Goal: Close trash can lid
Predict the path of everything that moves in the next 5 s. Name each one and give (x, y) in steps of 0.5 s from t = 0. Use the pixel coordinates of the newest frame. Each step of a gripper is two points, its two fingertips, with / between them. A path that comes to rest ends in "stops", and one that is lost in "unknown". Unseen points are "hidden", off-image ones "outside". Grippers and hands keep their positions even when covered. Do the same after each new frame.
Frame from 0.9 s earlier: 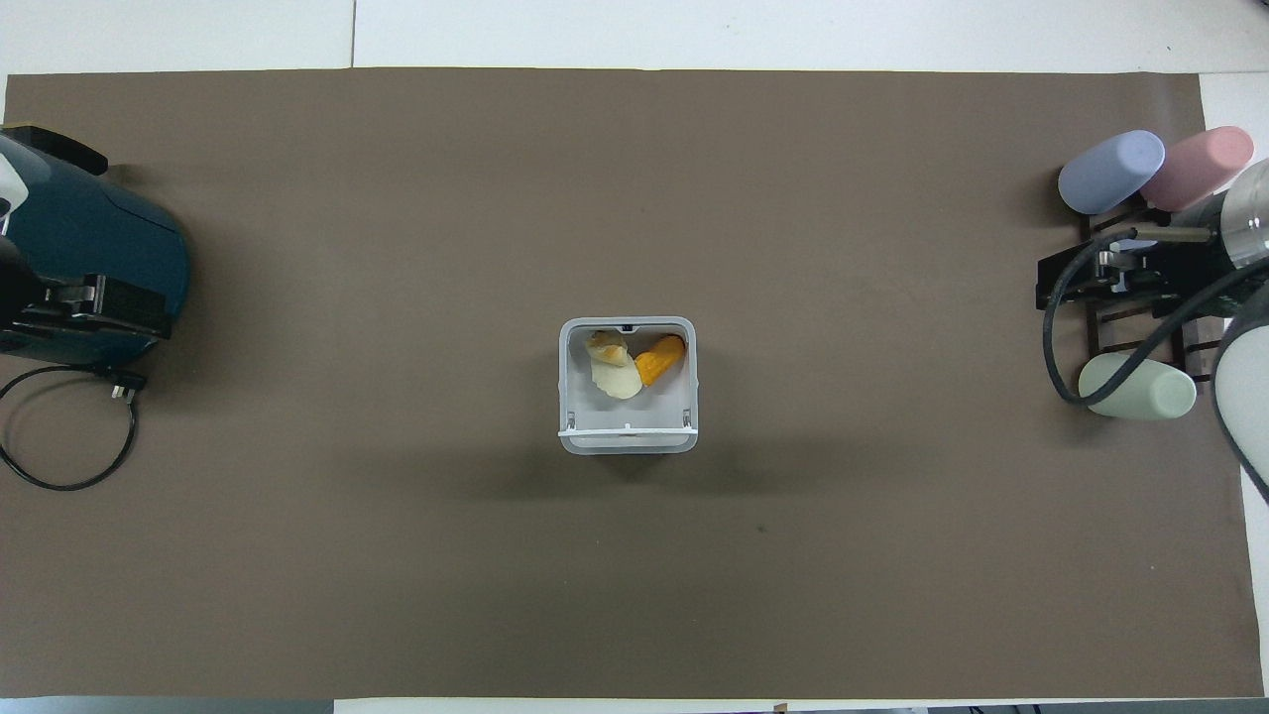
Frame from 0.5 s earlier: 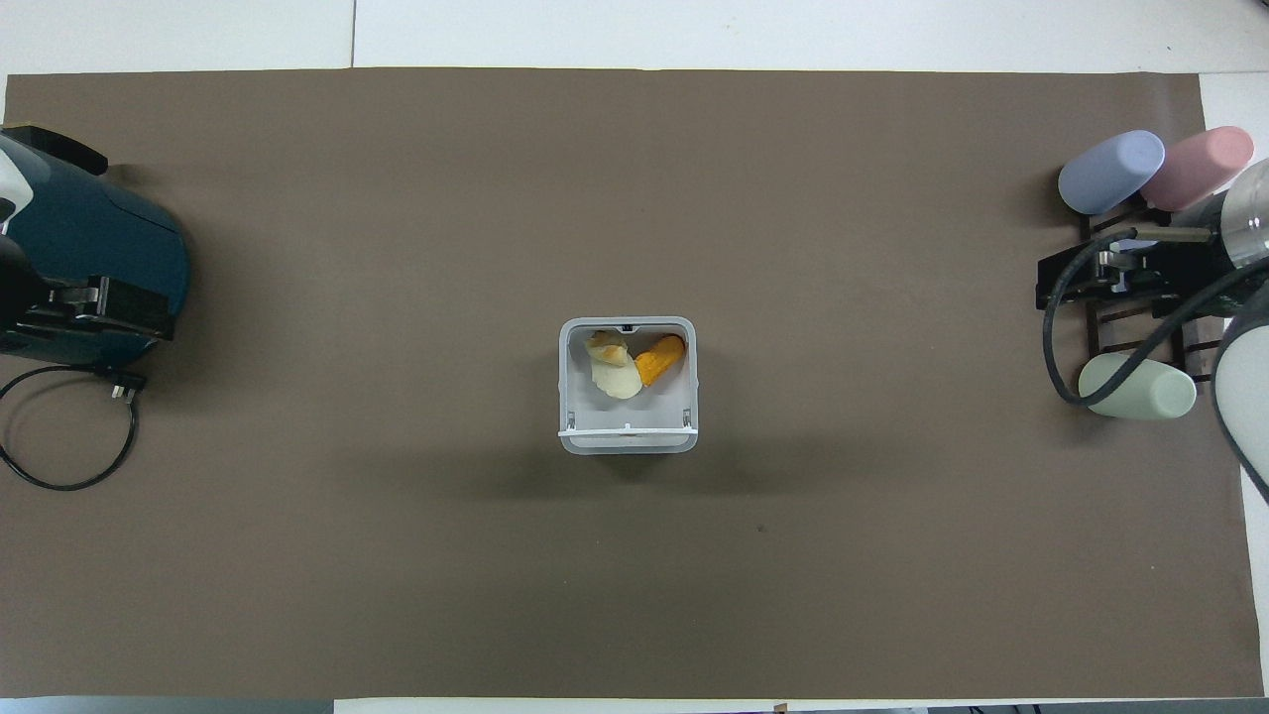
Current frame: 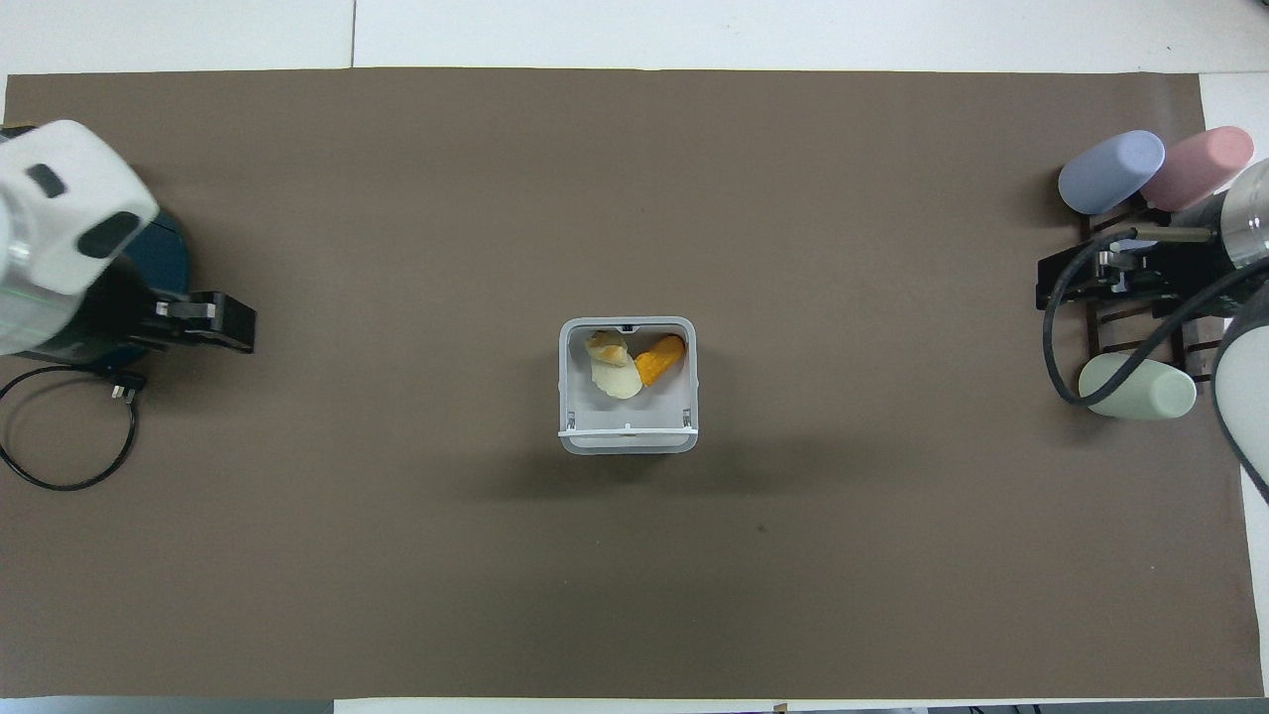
white trash can lid: (629, 436) (629, 436) (629, 431) (629, 405) (629, 385) stops
robot's left gripper: (334, 355)/(273, 354) (592, 484)/(591, 484) (617, 433)/(616, 433) (589, 350)/(588, 350) (603, 330)/(602, 330) (605, 328)/(604, 328) (608, 326)/(607, 326) (600, 321)/(600, 321) (436, 261)/(435, 261) (230, 284)/(165, 288) (177, 345)/(70, 344)

